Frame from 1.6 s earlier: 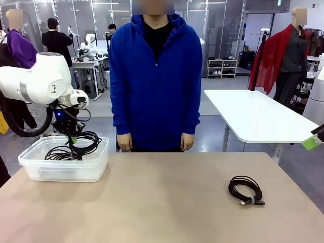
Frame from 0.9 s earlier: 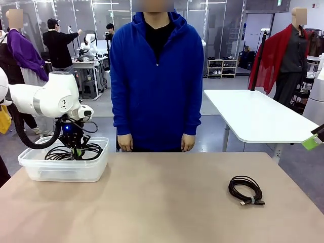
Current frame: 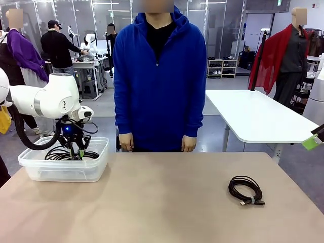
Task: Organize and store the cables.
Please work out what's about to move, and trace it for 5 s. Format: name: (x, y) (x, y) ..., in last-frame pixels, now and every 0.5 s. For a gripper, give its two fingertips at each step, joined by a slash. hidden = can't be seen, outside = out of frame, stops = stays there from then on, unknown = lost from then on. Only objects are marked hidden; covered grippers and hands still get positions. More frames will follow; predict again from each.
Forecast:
robot's left gripper: (83, 154)/(71, 153) (86, 150)/(67, 148) (87, 149)/(67, 148) (87, 149)/(67, 148) (87, 149)/(67, 148) (87, 149)/(68, 148) (84, 141)/(66, 139) (58, 148)/(46, 139) (39, 142)/(28, 132) (27, 135)/(16, 123) (27, 135)/(16, 123)

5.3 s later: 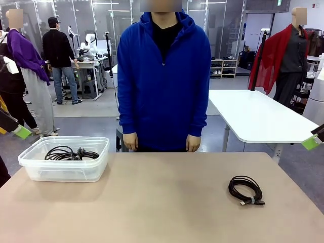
robot's right gripper: (314, 136)/(306, 146) (290, 136)/(296, 155) (281, 125)/(296, 145) (280, 129)/(293, 147) (271, 137)/(283, 155) (267, 157)/(277, 176) (261, 171)/(269, 191) (255, 183)/(263, 202) (253, 195)/(261, 214) (254, 198)/(261, 216) (253, 204)/(258, 214)

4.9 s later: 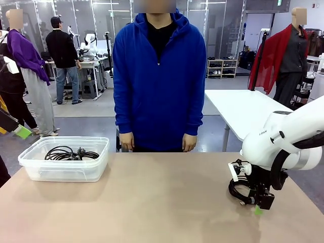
coiled black USB cable with grey strap: (246, 190) (248, 192) (245, 174) (242, 150) (240, 141) (231, 142) (206, 144) (188, 152) (175, 164) (161, 176) (156, 183)
robot's right gripper: (253, 203)/(258, 215) (254, 207)/(255, 209) (251, 198)/(252, 201) (249, 162)/(250, 165) (247, 155)/(248, 159) (246, 156)/(247, 159) (224, 156)/(225, 160) (176, 161)/(177, 164) (163, 172)/(163, 175) (158, 187)/(158, 190) (156, 196)/(156, 200)

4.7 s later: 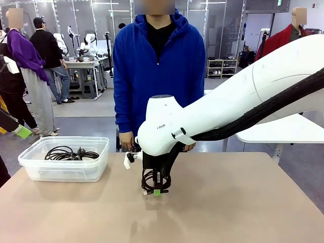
coiled black USB cable with grey strap: (156, 181) (156, 184) (156, 187) stops
robot's left gripper: (27, 135)/(16, 123) (27, 135)/(16, 123) (27, 135)/(16, 123) (27, 135)/(16, 123) (27, 135)/(16, 123) (27, 135)/(16, 123) (27, 135)/(16, 123) (52, 142)/(44, 128) (71, 141)/(63, 127) (92, 149)/(86, 134) (103, 155)/(97, 140)
robot's right gripper: (156, 192)/(156, 195) (156, 196)/(156, 200) (157, 187)/(156, 203) (156, 183)/(156, 199) (158, 167)/(158, 184) (173, 148)/(173, 165) (212, 123)/(210, 139) (249, 117)/(242, 133) (285, 123)/(273, 137) (284, 128)/(276, 140) (284, 132)/(278, 145)

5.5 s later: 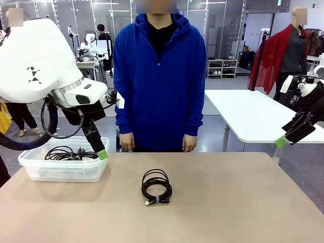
robot's left gripper: (104, 156)/(98, 141) (118, 165)/(112, 148) (142, 166)/(136, 150) (154, 173)/(148, 157) (153, 178)/(154, 160) (153, 183)/(158, 166) (155, 182)/(158, 165) (156, 191)/(158, 174) (159, 197)/(158, 181) (159, 199)/(158, 183) (157, 205)/(156, 189)

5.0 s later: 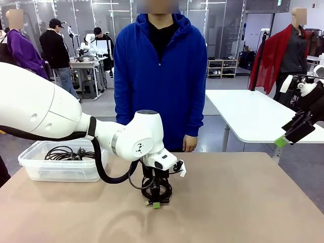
coiled black USB cable with grey strap: (156, 188) (156, 186) (156, 180) (151, 162) (147, 153) (143, 150) (131, 143) (100, 135) (80, 131) (79, 137) (82, 144)
robot's left gripper: (157, 205)/(156, 189) (158, 202)/(157, 190) (157, 198)/(157, 194) (154, 174)/(154, 171) (143, 162)/(144, 159) (145, 166)/(146, 163) (131, 157)/(132, 154) (95, 147)/(97, 145) (71, 145)/(73, 142) (73, 151)/(74, 149) (78, 156)/(80, 152)

